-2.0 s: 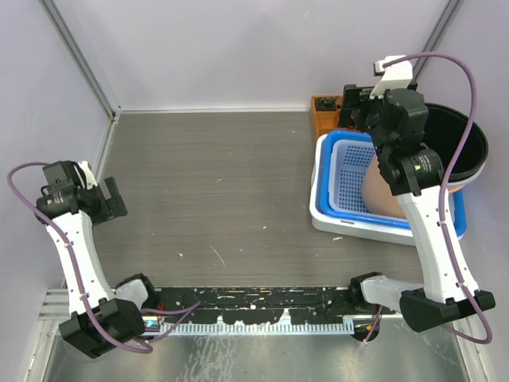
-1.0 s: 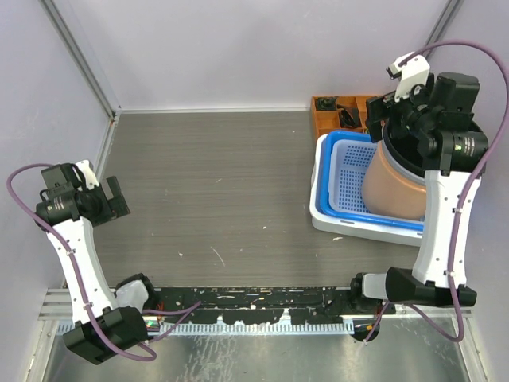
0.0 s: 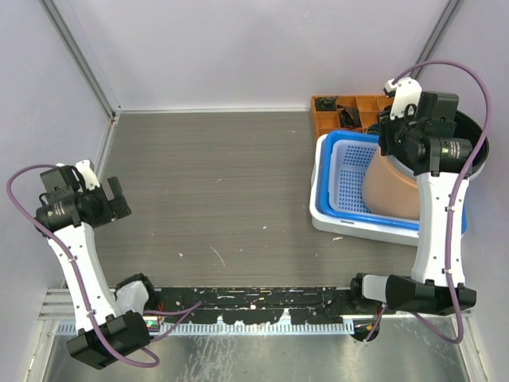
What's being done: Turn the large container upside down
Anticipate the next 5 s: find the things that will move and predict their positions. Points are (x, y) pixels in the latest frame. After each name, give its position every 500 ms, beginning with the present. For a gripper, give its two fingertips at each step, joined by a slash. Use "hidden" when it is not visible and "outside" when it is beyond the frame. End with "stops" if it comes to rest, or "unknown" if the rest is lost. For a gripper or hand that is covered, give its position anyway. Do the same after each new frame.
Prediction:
black bin: (425, 158) (425, 158) (420, 143) (411, 122) (402, 101) (365, 67) (278, 99) (208, 175) (179, 196) (157, 203) (159, 180)
grey bin: (423, 162) (423, 162) (412, 161) (394, 158) (376, 155) (382, 157) (381, 157) (383, 157) stops
orange bucket: (417, 169) (417, 169) (406, 169) (390, 168) (374, 167) (377, 166) stops
white perforated basket: (391, 183) (391, 183) (390, 183) (387, 183) (384, 183) stops
left gripper: (112, 177)/(91, 183) (113, 177)/(91, 182) (113, 177)/(91, 182) (113, 177)/(91, 182) (113, 177)/(91, 182) (113, 177)/(91, 182) (107, 173)/(83, 179) (90, 159)/(56, 165) (93, 167)/(57, 171) (95, 172)/(58, 175) (97, 171)/(61, 174)
right gripper: (384, 155)/(396, 150) (387, 155)/(395, 150) (385, 143)/(392, 138) (381, 125)/(388, 120) (378, 107)/(383, 102) (368, 80)/(373, 74) (320, 72)/(324, 68) (225, 124)/(230, 121) (198, 145)/(202, 145) (183, 157)/(187, 160) (197, 157)/(202, 161)

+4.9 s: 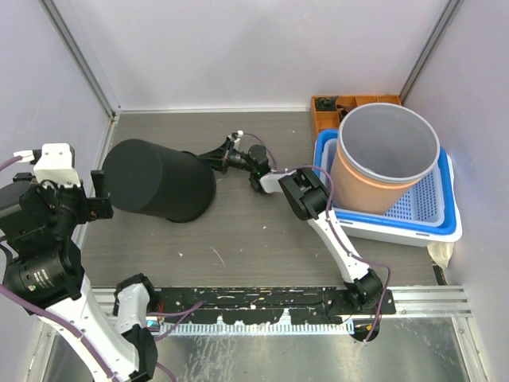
black bin: (158, 180) (164, 180) (161, 183) (160, 184) (160, 184) (160, 184) (159, 181) (157, 158) (159, 140) (163, 132) (165, 132)
grey bin: (385, 156) (385, 156) (385, 156) (385, 156) (385, 156) (385, 156) (385, 156) (404, 158) (414, 158) stops
orange bucket: (380, 166) (380, 166) (380, 166) (380, 166) (380, 166) (380, 166) (380, 166) (397, 168) (406, 169) stops
left gripper: (97, 170)/(60, 174) (99, 172)/(63, 174) (107, 184)/(70, 184) (131, 206)/(102, 197) (145, 222)/(119, 215) (126, 175)/(104, 181) (123, 170)/(103, 180) (118, 157)/(102, 168) (109, 135)/(97, 146) (116, 116)/(101, 126) (158, 130)/(132, 131)
right gripper: (196, 157)/(199, 162) (202, 157)/(216, 158) (236, 185)/(248, 174) (270, 202)/(277, 184) (349, 111)/(373, 101) (350, 159)/(371, 151) (345, 174)/(365, 164) (348, 173)/(362, 166) (353, 168)/(364, 162) (365, 166)/(373, 161) (372, 167)/(379, 162)

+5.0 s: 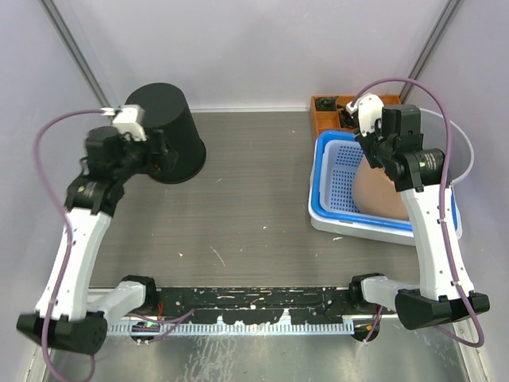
black bin: (165, 132) (162, 125) (147, 110) (136, 103) stops
grey bin: (415, 159) (415, 159) (407, 155) (421, 142) (446, 107) (423, 66) (313, 89) (190, 170) (149, 205) (156, 186) (167, 173)
orange bucket: (407, 169) (407, 169) (397, 167) (407, 158) (411, 166) (409, 166) (410, 166) (410, 166) (410, 166) (417, 167) (417, 167)
left gripper: (158, 131)/(132, 131) (199, 123)/(180, 121) (196, 118)/(181, 116) (179, 117)/(163, 116) (175, 113)/(159, 112) (150, 95)/(129, 95) (91, 88)/(58, 93) (77, 119)/(42, 122) (70, 135)/(35, 138) (78, 134)/(45, 136) (87, 137)/(55, 137)
right gripper: (372, 167)/(379, 162) (375, 168)/(382, 164) (382, 160)/(389, 156) (390, 155)/(397, 150) (413, 141)/(421, 136) (415, 120)/(424, 116) (323, 80)/(328, 75) (202, 125)/(207, 122) (178, 156)/(183, 158) (193, 161)/(197, 164) (206, 146)/(220, 147)

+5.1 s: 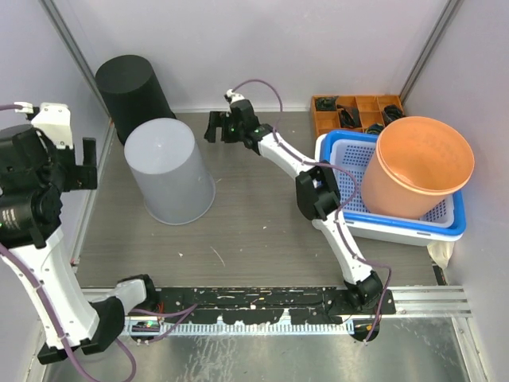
grey bin: (169, 170) (169, 170) (175, 158) (187, 131) (198, 109) (197, 102) stops
orange bucket: (417, 167) (418, 167) (418, 167) (418, 167) (418, 167) (418, 167) (428, 153) (447, 126) (376, 135) (239, 185) (198, 202)
left gripper: (89, 138)/(57, 138) (134, 204)/(105, 196) (159, 180)/(135, 175) (185, 132)/(166, 129) (197, 108)/(179, 107) (196, 99)/(180, 97) (194, 106)/(175, 104) (179, 108)/(156, 107) (147, 128)/(123, 129) (119, 167)/(96, 169) (114, 168)/(90, 171)
right gripper: (208, 142)/(226, 142) (253, 135)/(270, 127) (316, 145)/(336, 132) (376, 178)/(395, 165) (387, 195)/(405, 183) (380, 191)/(390, 185) (388, 185)/(396, 179) (404, 173)/(412, 168) (356, 173)/(362, 168) (256, 187)/(259, 181) (220, 187)/(224, 185)

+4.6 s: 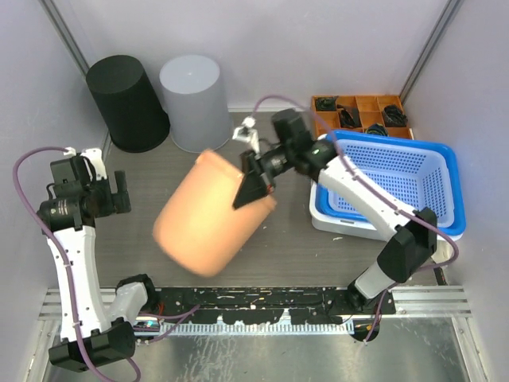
orange bucket: (213, 213) (195, 200) (181, 187) (183, 176) (175, 186) (177, 186) (197, 180) (245, 167) (278, 159) stops
left gripper: (119, 171)/(96, 174) (112, 167)/(89, 171) (107, 166)/(84, 170) (111, 169)/(88, 173) (114, 173)/(91, 176) (126, 183)/(104, 183) (158, 185)/(141, 179) (199, 158)/(183, 149) (202, 138)/(186, 135) (228, 168)/(217, 186) (254, 199)/(247, 237)
right gripper: (234, 207)/(237, 201) (216, 182)/(220, 181) (206, 161)/(211, 164) (218, 156)/(222, 162) (217, 172)/(227, 180) (254, 178)/(270, 170) (326, 211)/(338, 197) (338, 224)/(352, 212) (339, 224)/(354, 213) (348, 218)/(364, 209) (356, 212)/(375, 204)

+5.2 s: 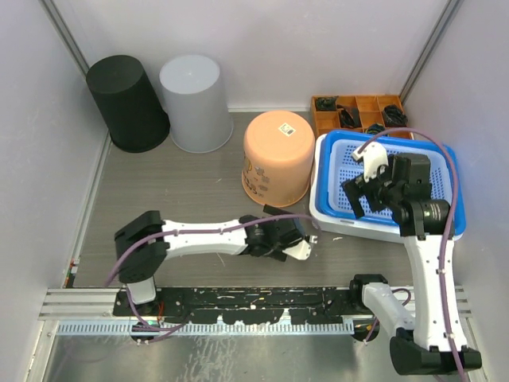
orange bucket: (278, 159) (281, 140) (285, 122) (285, 110) stops
white perforated basket: (391, 183) (391, 183) (391, 183) (389, 183) (382, 180) (385, 176) (399, 158) (393, 148) (398, 148) (404, 149) (403, 140)
blue tub: (391, 184) (391, 184) (391, 184) (390, 184) (382, 182) (385, 178) (382, 177) (382, 178) stops
left gripper: (264, 208)/(258, 252) (275, 190)/(269, 210) (286, 173)/(280, 167) (283, 159)/(276, 144) (242, 146)/(227, 132) (188, 185)/(169, 172) (172, 198)/(152, 186) (172, 199)/(152, 187) (173, 203)/(153, 191) (174, 207)/(154, 195) (174, 208)/(154, 196)
right gripper: (360, 217)/(379, 210) (350, 213)/(369, 206) (341, 208)/(360, 203) (334, 206)/(353, 202) (324, 200)/(339, 196) (325, 197)/(336, 193) (332, 198)/(339, 194) (336, 203)/(345, 198) (342, 203)/(352, 196) (342, 205)/(354, 195) (347, 198)/(360, 187)

